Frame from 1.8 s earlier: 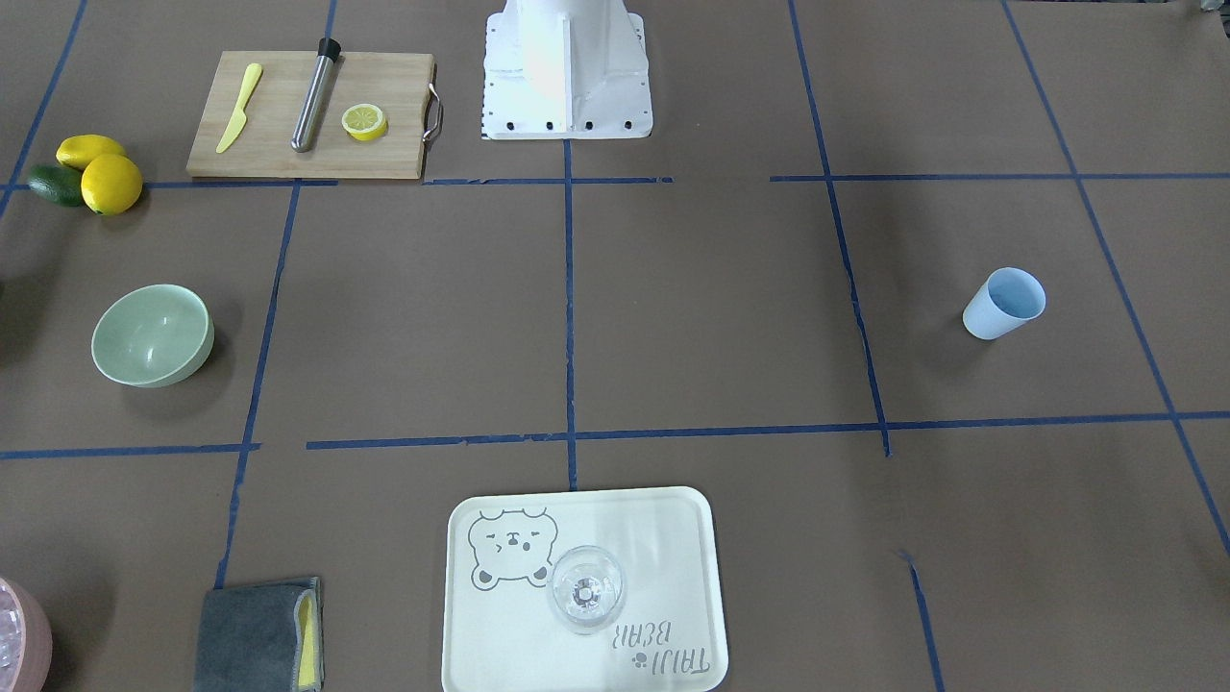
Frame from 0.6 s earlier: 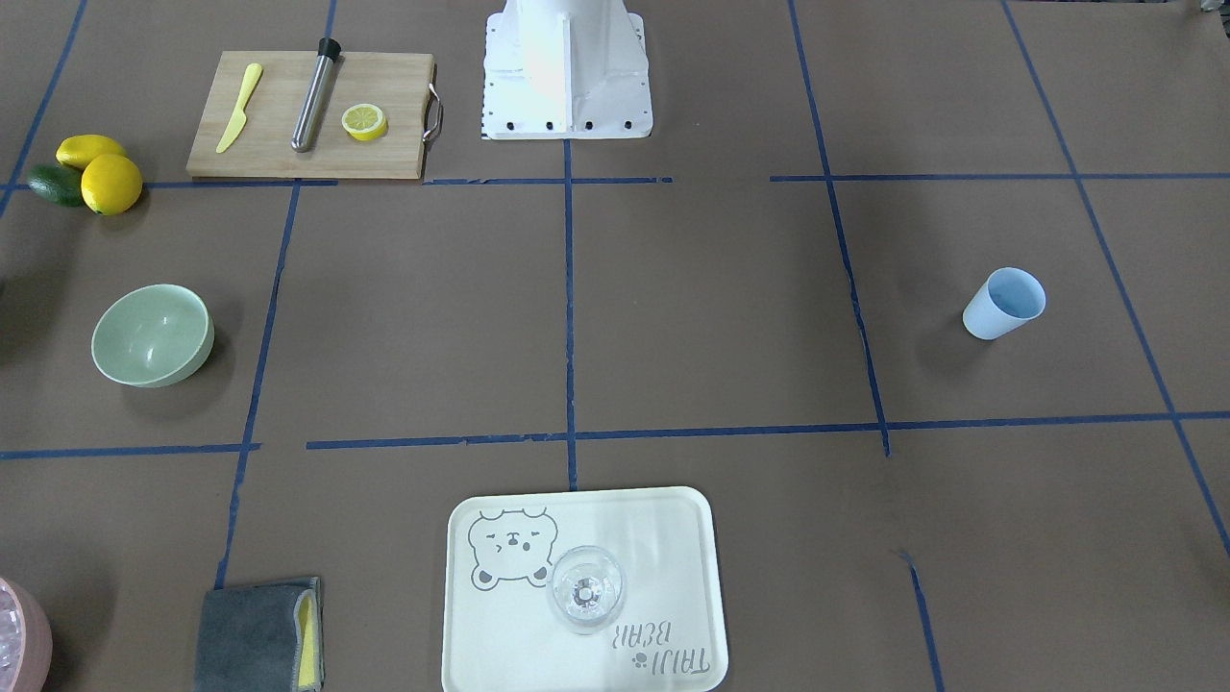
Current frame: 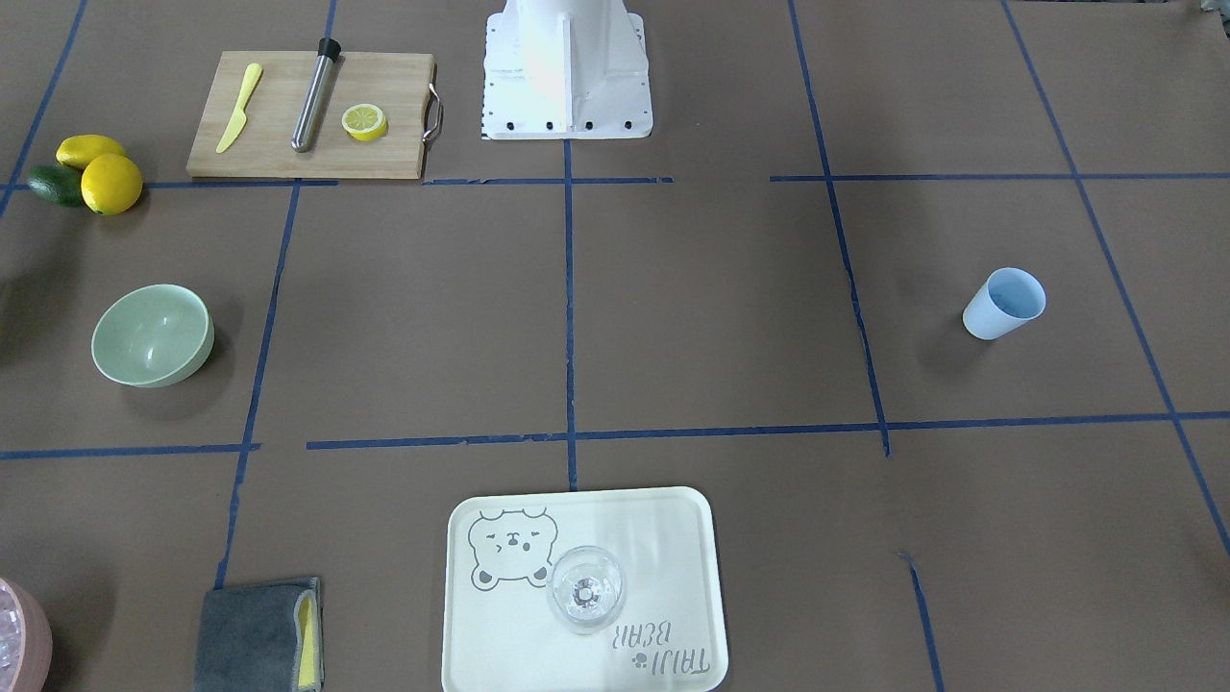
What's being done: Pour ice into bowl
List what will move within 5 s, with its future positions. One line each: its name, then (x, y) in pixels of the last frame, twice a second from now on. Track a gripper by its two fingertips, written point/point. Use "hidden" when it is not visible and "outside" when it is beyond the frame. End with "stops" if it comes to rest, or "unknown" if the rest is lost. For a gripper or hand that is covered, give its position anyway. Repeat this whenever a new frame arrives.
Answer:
light green bowl: (152, 336) (152, 336) (152, 336) (157, 334) (163, 331) (169, 329) (210, 315) (290, 301) (445, 290) (567, 299) (663, 307)
robot's left gripper: outside outside/(1156, 188) (1227, 193)/(1152, 192) (1221, 196)/(1146, 195) (1215, 197)/(1140, 195) (1186, 202)/(1115, 201) (1077, 219)/(1014, 221) (1024, 216)/(964, 219) (1014, 226)/(957, 231) (1033, 248)/(976, 251) (1015, 260)/(957, 263)
robot's right gripper: outside outside (116, 330)/(46, 334) (150, 330)/(82, 334) (141, 340)/(89, 343) (134, 338)/(128, 339) (163, 320)/(158, 321) (252, 317)/(248, 317) (420, 291)/(417, 291) (558, 288)/(554, 288) (626, 310)/(622, 310)

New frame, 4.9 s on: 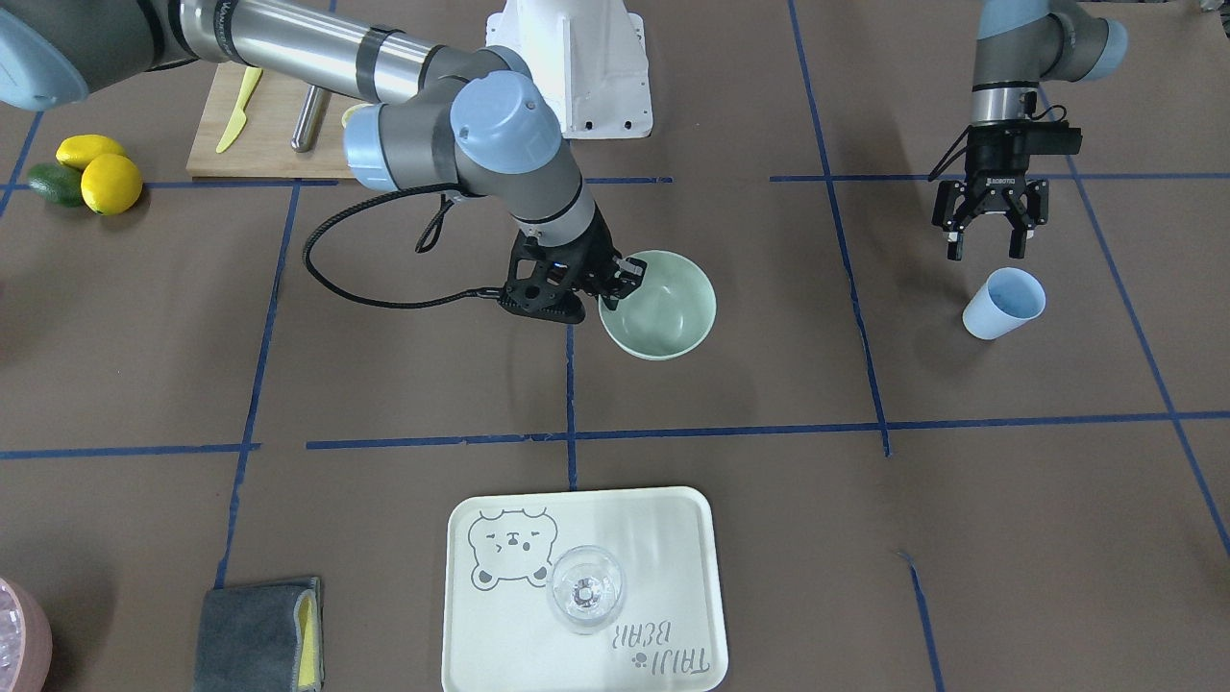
light green bowl: (657, 306) (678, 312) (699, 318) stops
robot's left gripper: (1014, 259)/(956, 261) (1018, 264)/(960, 267) (1010, 275)/(951, 278) (1014, 279)/(954, 283) (1018, 288)/(958, 293) (1028, 300)/(968, 308) (1034, 309)/(974, 317) (1032, 315)/(972, 325) (1030, 324)/(971, 333) (1045, 336)/(994, 341) (1046, 333)/(988, 335)
robot's right gripper: (613, 305)/(609, 304) (657, 319)/(653, 319) (685, 308)/(652, 305) (714, 298)/(650, 292) (715, 297)/(650, 292) (707, 285)/(640, 279) (634, 305)/(564, 297) (588, 323)/(517, 316) (580, 328)/(510, 320) (578, 330)/(507, 322) (543, 313)/(473, 308)

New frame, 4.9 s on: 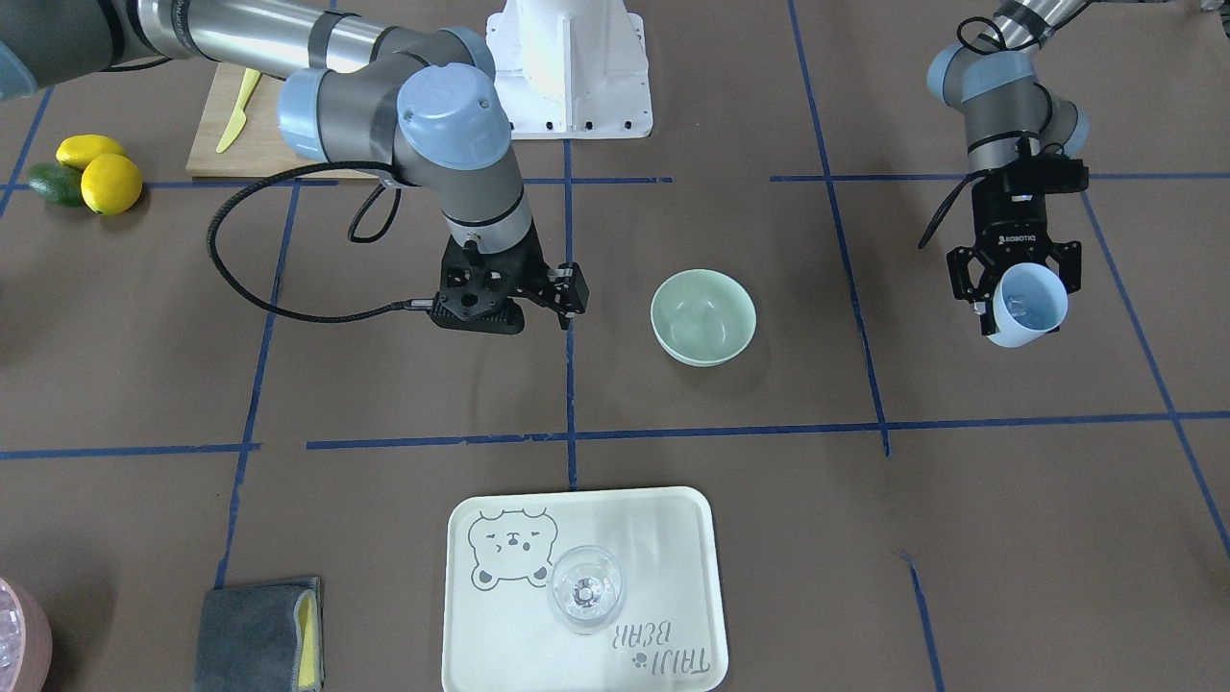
light blue cup: (1026, 306) (966, 310) (905, 314) (847, 313) (802, 292) (796, 285) (795, 282) (793, 281) (792, 280) (790, 274) (796, 266)
clear ice cubes: (1024, 309) (964, 314) (904, 318) (857, 321) hidden hidden hidden hidden (696, 324) stops
robot's left gripper: (1051, 334)/(994, 337) (1010, 344)/(950, 346) (946, 362)/(886, 364) (871, 341)/(816, 342) (828, 317)/(780, 323) (825, 309)/(791, 320) (815, 304)/(800, 318) (807, 299)/(807, 314) (799, 296)/(803, 311) (798, 290)/(801, 306) (806, 281)/(799, 301)
robot's right gripper: (562, 324)/(492, 317) (491, 290)/(421, 289) (454, 287)/(387, 288) stops

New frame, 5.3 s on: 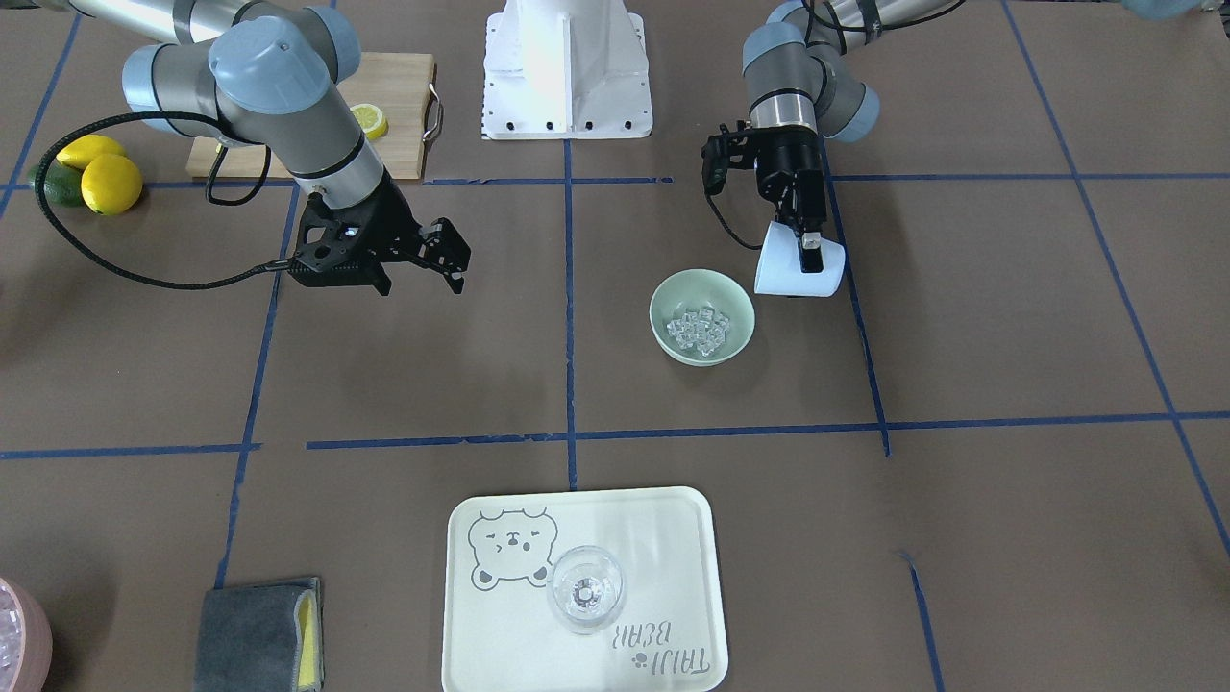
light blue cup: (799, 261) (782, 263) (779, 263) (804, 261) (830, 260) (891, 261) (960, 262) (1007, 266) (1006, 275) (1005, 284) (1005, 288)
robot's left gripper: (814, 278)/(800, 300) (813, 287)/(776, 304) (796, 289)/(746, 294) (795, 289)/(739, 287) (840, 293)/(786, 290) (961, 276)/(906, 275) (1018, 279)/(966, 276) (1025, 295)/(977, 293) (1019, 309)/(974, 308) (1020, 312)/(975, 311) (1025, 309)/(963, 307)
robot's right gripper: (457, 289)/(391, 292) (460, 289)/(394, 291) (462, 288)/(395, 291) (464, 286)/(398, 288) (473, 282)/(407, 284) (483, 276)/(417, 278) (514, 275)/(449, 276) (534, 275)/(469, 277) (542, 271)/(476, 273) (554, 263)/(489, 265) (572, 264)/(508, 266)

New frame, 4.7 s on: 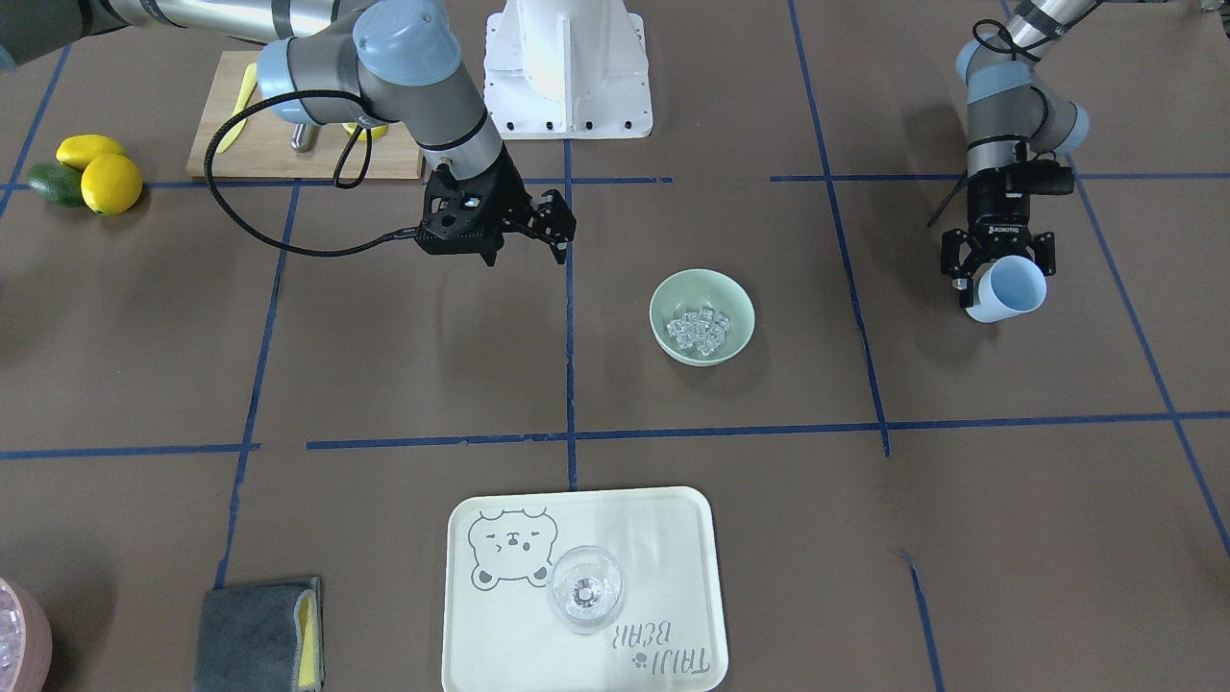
robot's left gripper: (1022, 312)/(972, 311) (1024, 308)/(961, 305) (1035, 299)/(971, 296) (1033, 296)/(971, 291) (1034, 285)/(971, 279) (1055, 285)/(989, 277) (1066, 286)/(998, 279) (1079, 288)/(1007, 280) (1096, 292)/(1021, 283) (1094, 296)/(1020, 285) (1148, 301)/(1069, 289)
robot's right gripper: (560, 260)/(496, 263) (587, 272)/(522, 273) (611, 283)/(547, 282) (616, 285)/(552, 284) (621, 288)/(557, 286) (642, 291)/(578, 288) (661, 297)/(596, 294) (679, 318)/(614, 315) (694, 324)/(632, 322) (671, 326)/(663, 325) (672, 313)/(669, 313)

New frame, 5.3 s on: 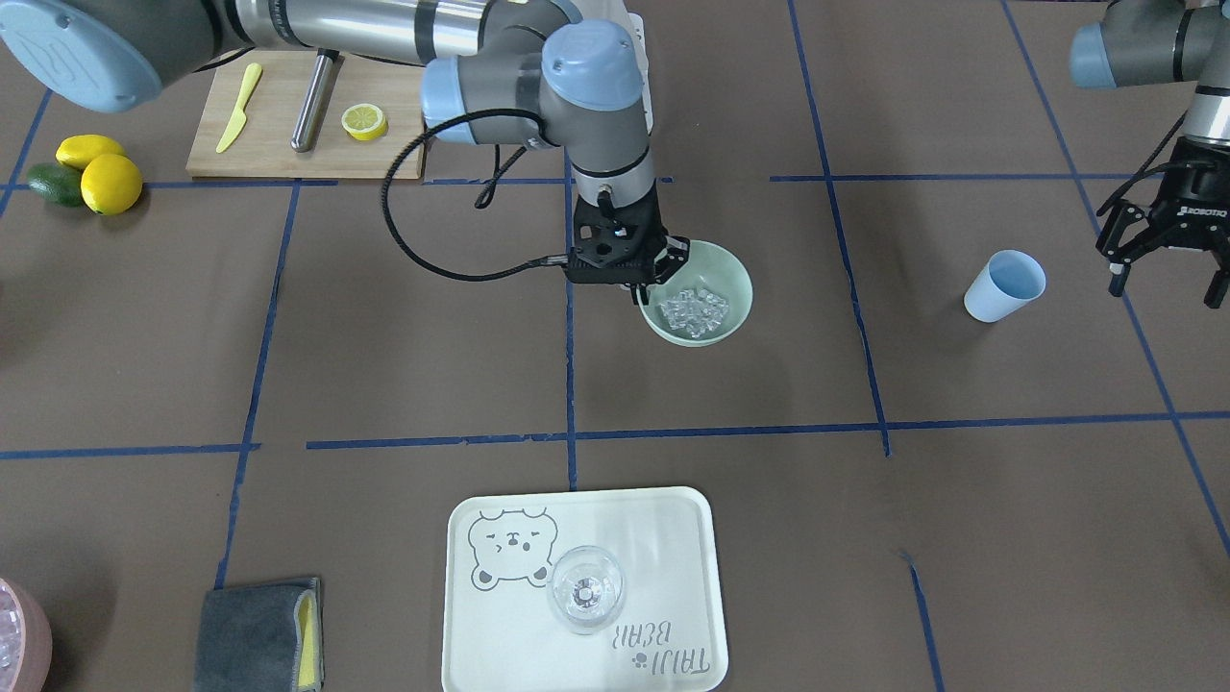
light green bowl: (696, 294) (529, 297) (363, 300) (237, 302) (152, 302) (123, 307) (110, 313) stops
clear ice cubes: (694, 309) (537, 311) (380, 313) (259, 312) (176, 310) (147, 315) (133, 321) stops
robot's left gripper: (1209, 305)/(1120, 295) outside/(1185, 287) outside outside outside outside outside outside outside outside outside
robot's right gripper: (639, 300)/(636, 300) (481, 290)/(478, 291) (309, 306)/(305, 306) (165, 322)/(161, 322) (98, 306)/(95, 306) (74, 312)/(69, 312) (46, 320)/outside outside outside outside outside

